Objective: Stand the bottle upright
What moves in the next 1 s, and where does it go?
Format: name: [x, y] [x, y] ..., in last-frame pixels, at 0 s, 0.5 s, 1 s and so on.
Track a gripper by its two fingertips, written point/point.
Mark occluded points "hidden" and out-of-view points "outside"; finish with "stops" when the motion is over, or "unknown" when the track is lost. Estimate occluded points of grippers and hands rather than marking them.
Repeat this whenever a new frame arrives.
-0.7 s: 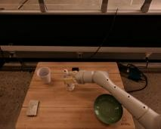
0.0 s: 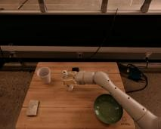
robot's right gripper: [68, 75]/[63, 83] [70, 73]/[64, 86] [72, 74]/[65, 87]

